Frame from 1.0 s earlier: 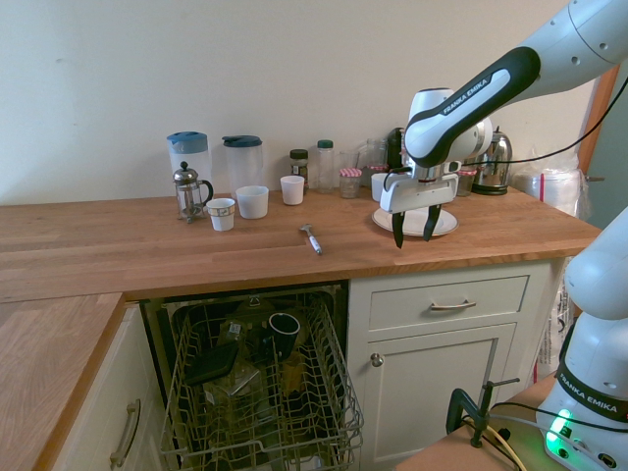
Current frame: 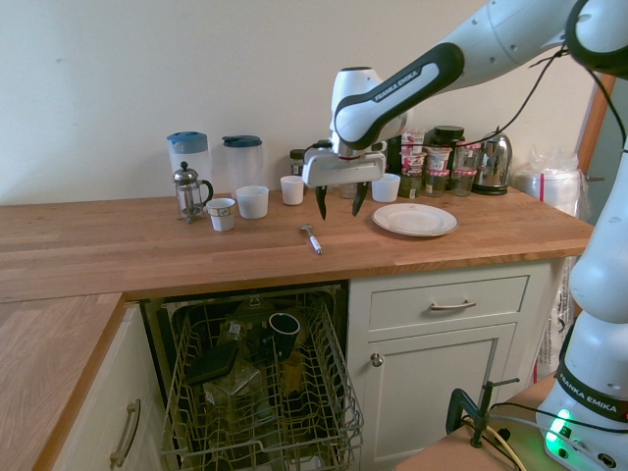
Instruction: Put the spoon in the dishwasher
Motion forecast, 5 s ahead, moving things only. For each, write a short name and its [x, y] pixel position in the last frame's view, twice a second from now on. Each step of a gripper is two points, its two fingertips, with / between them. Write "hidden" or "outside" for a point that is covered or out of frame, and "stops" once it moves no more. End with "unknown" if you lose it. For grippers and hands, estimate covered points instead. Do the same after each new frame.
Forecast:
spoon with white handle: [312, 239] [312, 239] [312, 239] [312, 239] [312, 239] [312, 239] [313, 235] [313, 238] [305, 266] [305, 308] [306, 354]
robot gripper with black fingers: [324, 220]/[354, 216] [296, 229]/[326, 226] [294, 234]/[324, 232] [297, 237]/[324, 235] [302, 238]/[319, 237] [307, 238]/[314, 237] [309, 233]/[314, 232] [309, 234]/[313, 233] [301, 260]/[306, 260] [302, 301]/[307, 301] [304, 346]/[309, 346]

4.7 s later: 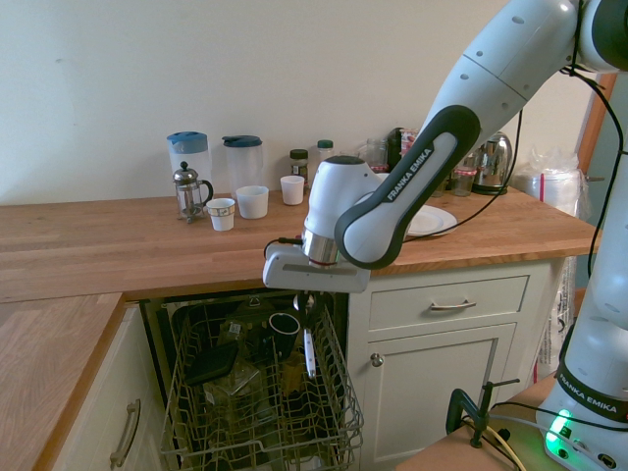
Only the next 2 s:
spoon with white handle: [307, 338] [305, 369] [303, 400] [300, 421] [296, 426]
robot gripper with black fingers: [305, 330]/[310, 330] [303, 361]/[308, 361] [301, 392]/[305, 392] [297, 398]/[308, 398] [285, 396]/[313, 395]

